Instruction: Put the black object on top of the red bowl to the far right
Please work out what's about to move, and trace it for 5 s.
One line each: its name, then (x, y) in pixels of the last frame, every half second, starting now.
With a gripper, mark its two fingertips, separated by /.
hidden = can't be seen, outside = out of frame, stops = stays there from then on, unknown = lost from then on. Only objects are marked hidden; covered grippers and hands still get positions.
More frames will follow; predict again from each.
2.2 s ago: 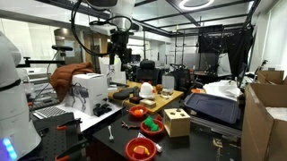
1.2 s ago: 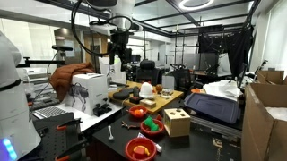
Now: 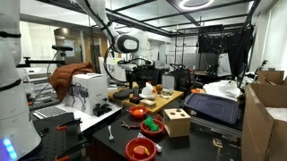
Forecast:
gripper: (140, 93)/(131, 89) (141, 101)/(133, 96) (141, 106)/(134, 101) (141, 107)/(135, 102) (143, 112)/(137, 106) (142, 110)/(135, 104) (144, 108)/(137, 103) stops

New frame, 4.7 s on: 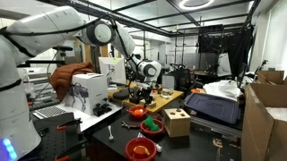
gripper: (145, 108)/(137, 103) (143, 109)/(136, 104) (135, 115)/(130, 109) (130, 119)/(126, 112) (124, 122)/(121, 115) (121, 124)/(121, 116) (118, 130)/(121, 122) (119, 126)/(123, 118) (121, 124)/(125, 118) (121, 125)/(127, 120) (124, 127)/(130, 123)

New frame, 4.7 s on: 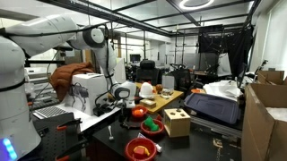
black elongated tool: (130, 126) (130, 126) (130, 126) (131, 126) (131, 126) (132, 126) (132, 126) (132, 126) (132, 125) (132, 122) (133, 119)
gripper: (122, 126)/(128, 121) (125, 127)/(131, 123) (126, 128)/(131, 124) (125, 130)/(131, 126) (126, 130)/(129, 127) (128, 128)/(129, 127) (128, 127)/(128, 127) (128, 127)/(128, 127) (129, 127)/(129, 127) (130, 124)/(130, 124) (129, 120)/(129, 120)

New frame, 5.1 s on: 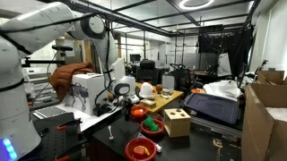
black elongated tool: (133, 118) (133, 118) (133, 119) (134, 120) (134, 117) (131, 113) (132, 118) (133, 123) (133, 128) (133, 133) (136, 135)
gripper: (129, 120)/(129, 120) (130, 119)/(130, 119) (129, 118)/(129, 118) (131, 120)/(131, 120) (131, 118)/(131, 118) (128, 114)/(128, 114) (128, 119)/(128, 119) (128, 122)/(128, 122) (128, 126)/(128, 126) (128, 131)/(128, 131) (130, 134)/(130, 134)

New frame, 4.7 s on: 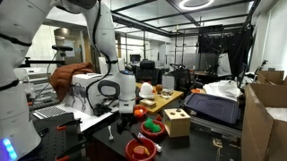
black elongated tool: (133, 135) (138, 135) (143, 135) (140, 137) (138, 138) (140, 141) (142, 143) (142, 145) stops
gripper: (128, 133)/(128, 133) (132, 133)/(132, 133) (138, 133)/(138, 133) (134, 136)/(134, 136) (134, 138)/(134, 138) (136, 141)/(136, 141) (139, 141)/(139, 141) (138, 142)/(138, 142) (138, 143)/(138, 143) (140, 142)/(140, 142) (139, 145)/(139, 145)

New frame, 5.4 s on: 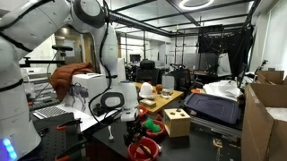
gripper: (138, 146)/(138, 146) (138, 146)/(139, 145) (134, 147)/(142, 141) (135, 143)/(146, 134) (141, 135)/(151, 126) (142, 132)/(150, 123) (140, 118)/(143, 109) (138, 113)/(137, 105) (132, 108)/(128, 102) (126, 102)/(122, 96) (126, 99)/(123, 93)

